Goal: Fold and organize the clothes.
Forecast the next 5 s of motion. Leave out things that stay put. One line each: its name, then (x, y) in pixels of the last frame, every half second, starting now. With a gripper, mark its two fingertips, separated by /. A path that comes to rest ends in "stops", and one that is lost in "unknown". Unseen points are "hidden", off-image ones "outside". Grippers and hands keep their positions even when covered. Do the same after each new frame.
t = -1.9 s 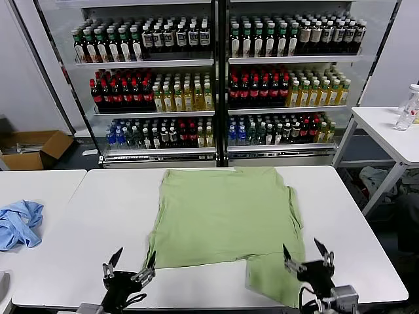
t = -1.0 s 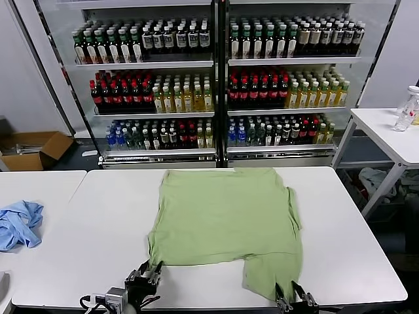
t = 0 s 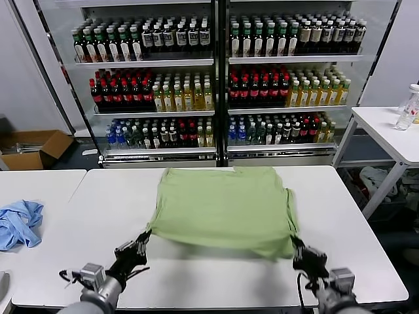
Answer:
light green shirt: (225, 210) (223, 201) (223, 201) (223, 201) (223, 201) (223, 201) (226, 213) (225, 227) (225, 233) stops
robot's left gripper: (151, 223)/(153, 223) (153, 208)/(159, 209) (141, 211)/(162, 214) (133, 222)/(160, 223) (148, 222)/(164, 223) (155, 221)/(158, 221) (148, 234)/(150, 234) (129, 241)/(141, 242) (131, 207)/(155, 211) (147, 190)/(169, 193) (156, 194)/(168, 196)
robot's right gripper: (289, 216)/(287, 216) (285, 195)/(277, 197) (299, 201)/(275, 205) (306, 216)/(279, 219) (297, 226)/(276, 228) (287, 231)/(281, 232) (298, 255)/(295, 256) (315, 230)/(296, 234) (294, 188)/(271, 192) (281, 177)/(260, 180) (270, 184)/(257, 186)

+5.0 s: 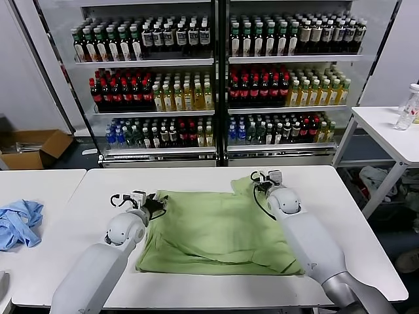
light green shirt: (224, 232) (222, 230) (223, 227) (223, 235) (226, 242) (228, 243) (219, 243) (184, 238) (183, 235) (195, 236) (196, 237)
robot's left gripper: (156, 194)/(168, 196) (159, 195)/(161, 195) (156, 188)/(157, 188) (150, 207)/(152, 207) (149, 228)/(159, 229) (149, 236)/(168, 239) (152, 238)/(157, 238) (100, 221)/(102, 221) (148, 204)/(149, 204) (202, 213)/(206, 211) (192, 212)/(210, 209)
robot's right gripper: (270, 184)/(257, 186) (262, 184)/(260, 184) (268, 172)/(267, 172) (289, 196)/(287, 196) (302, 222)/(290, 224) (314, 228)/(287, 231) (318, 225)/(290, 228) (320, 219)/(292, 222) (319, 216)/(291, 220) (319, 213)/(291, 217) (317, 212)/(290, 217)

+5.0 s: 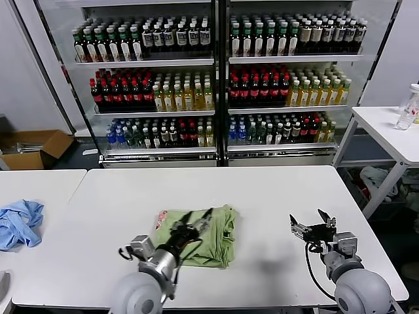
light green shirt: (196, 237) (196, 237) (196, 237) (161, 232) (126, 225) (124, 219) (173, 218) (179, 220) (179, 220) (211, 211) (234, 207)
robot's left gripper: (192, 212)/(210, 209) (148, 224)/(172, 221) (160, 231)/(170, 229) (155, 224)/(156, 223) (79, 199)/(80, 199) (138, 199)/(139, 198) (204, 199)/(207, 197) (160, 194)/(179, 189) (115, 204)/(140, 196) (109, 206)/(135, 198) (113, 207)/(139, 200)
robot's right gripper: (317, 212)/(290, 217) (317, 213)/(290, 217) (321, 212)/(294, 216) (324, 209)/(296, 213) (320, 207)/(292, 211) (316, 203)/(288, 207) (310, 199)/(283, 203) (257, 203)/(234, 207) (220, 217)/(204, 219) (233, 213)/(231, 213) (279, 184)/(269, 187)

